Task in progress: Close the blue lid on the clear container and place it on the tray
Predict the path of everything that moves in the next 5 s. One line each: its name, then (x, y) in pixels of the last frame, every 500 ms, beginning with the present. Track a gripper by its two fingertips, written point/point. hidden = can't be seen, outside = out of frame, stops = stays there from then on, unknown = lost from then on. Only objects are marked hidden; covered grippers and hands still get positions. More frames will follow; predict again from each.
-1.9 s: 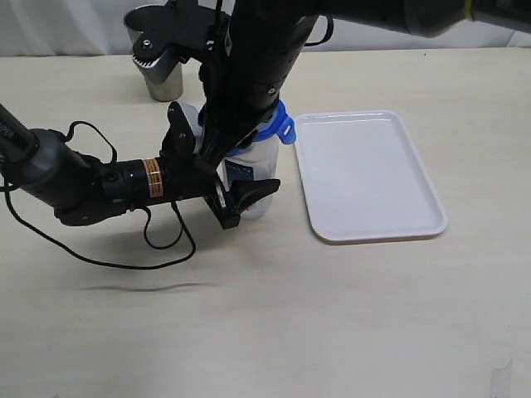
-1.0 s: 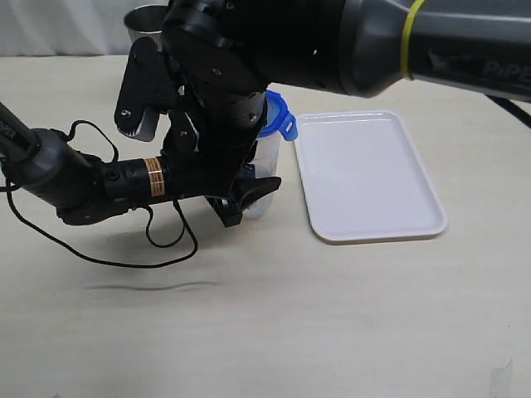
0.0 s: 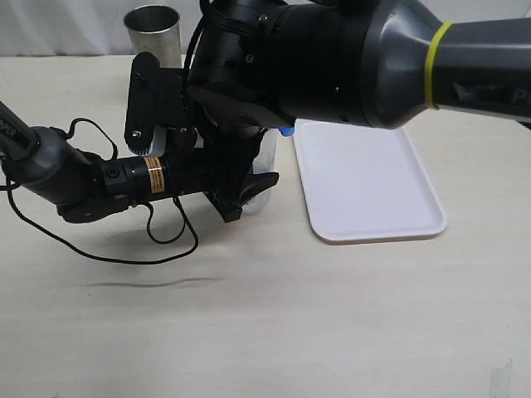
clear plastic container: (250, 159) (250, 161) (250, 162) (250, 163) (249, 163) (249, 163) (247, 162) (244, 160) (244, 162) (247, 168) (243, 178)
blue snap-lock lid: (248, 111) (249, 113) (249, 114) (249, 115) (249, 114) (248, 114) (245, 113) (241, 111) (242, 114) (246, 119) (239, 153)
robot's left gripper: (254, 144)/(277, 181) (255, 145)/(278, 182) (255, 145)/(278, 183) (259, 147)/(280, 187) (259, 148)/(280, 187) (259, 148)/(280, 187) (258, 148)/(279, 186) (253, 144)/(275, 181) (253, 145)/(275, 182) (257, 148)/(278, 187) (261, 167)/(266, 220)
robot's right gripper: (235, 162)/(236, 135) (232, 165)/(235, 134) (233, 164)/(240, 126) (234, 125)/(250, 85) (240, 128)/(272, 121) (257, 126)/(288, 125) (253, 144)/(282, 143) (247, 142)/(273, 143) (226, 164)/(250, 166) (251, 192)/(272, 185) (265, 93)/(296, 79)

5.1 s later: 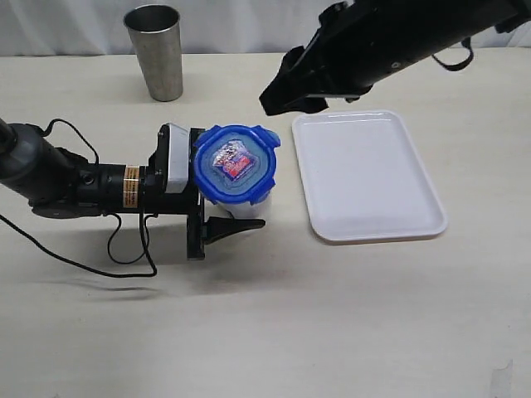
clear plastic container: (241, 182) (241, 182) (238, 184) (234, 186) (229, 187) (225, 192) (243, 214) (255, 224) (257, 214) (260, 205) (256, 182)
blue snap-lock lid: (236, 164) (234, 166) (230, 171) (226, 176) (222, 180) (225, 190) (253, 216) (269, 226) (267, 213) (264, 200) (260, 151)
robot's left gripper: (263, 169)/(266, 224) (263, 170)/(265, 224) (263, 169)/(265, 224) (261, 172)/(261, 227) (254, 166)/(256, 220) (252, 173)/(240, 230) (277, 199)/(258, 254) (277, 197)/(258, 253) (277, 198)/(257, 254) (283, 192)/(268, 250) (263, 151)/(280, 194)
robot's right gripper: (258, 110)/(288, 96) (240, 155)/(266, 136) (235, 166)/(257, 152) (229, 180)/(247, 171) (236, 179)/(259, 158) (243, 129)/(256, 89) (253, 201)/(251, 153) (265, 222)/(261, 182) (257, 233)/(250, 198) (254, 171)/(256, 140) (313, 76)/(330, 57)

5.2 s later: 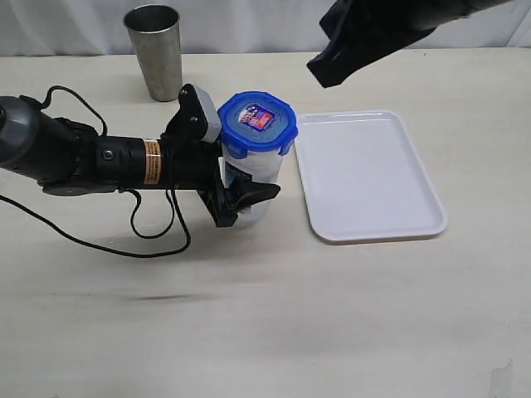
clear plastic container: (253, 168) (253, 168) (253, 168) (253, 168) (253, 168) (253, 168) (253, 168) (253, 168) (267, 145) (291, 106) (315, 66)
blue snap-lock lid: (257, 122) (257, 122) (257, 122) (257, 122) (257, 122) (257, 122) (257, 122) (257, 122) (280, 104) (318, 73) (356, 42)
robot's left gripper: (260, 149)/(279, 190) (260, 149)/(279, 190) (260, 149)/(279, 190) (260, 149)/(279, 190) (260, 149)/(279, 190) (260, 149)/(279, 190) (260, 149)/(279, 190) (260, 149)/(279, 190) (261, 149)/(280, 190) (271, 140)/(290, 181) (306, 44)/(324, 96)
robot's right gripper: (330, 27)/(335, 23) outside outside outside outside outside outside (529, 257)/outside outside stops

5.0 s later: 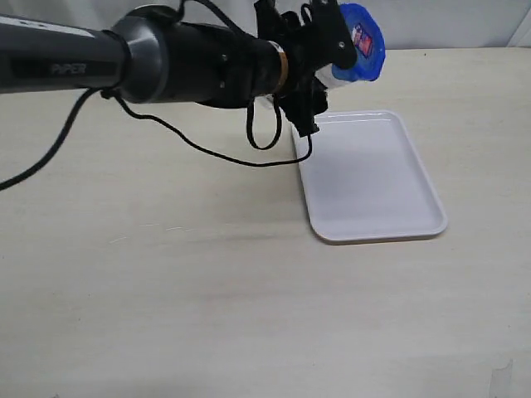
clear plastic container: (315, 66) (300, 90) (308, 97) (324, 101) (349, 102) (378, 119) (404, 127) (402, 141) (401, 157) (397, 155) (394, 154)
blue snap-lock lid: (356, 42) (346, 121) (341, 142) (360, 142) (404, 131) (428, 117) (433, 95) (417, 87) (416, 112) (411, 111) (407, 110)
robot's left gripper: (306, 44)/(324, 96) (309, 70)/(286, 115) (327, 79)/(286, 109) (333, 82)/(288, 107) (361, 70)/(334, 116) (378, 101)/(385, 153) (397, 116)/(416, 162) (405, 127)/(431, 161) (405, 141)/(426, 180) (399, 138)/(425, 181) (382, 145)/(405, 187)

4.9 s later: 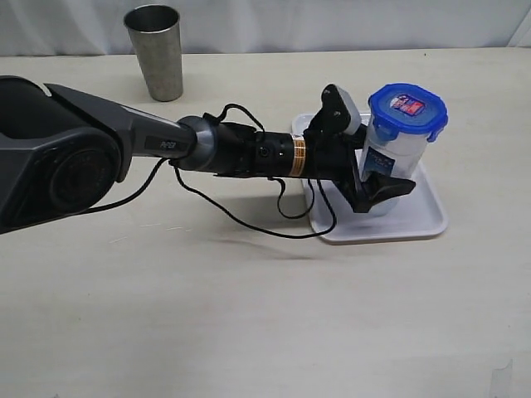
robot's left gripper: (390, 143)/(414, 186) (367, 157)/(383, 199) (334, 158)/(349, 195) (322, 109)/(323, 110) (216, 50)/(216, 50) outside outside outside outside stops

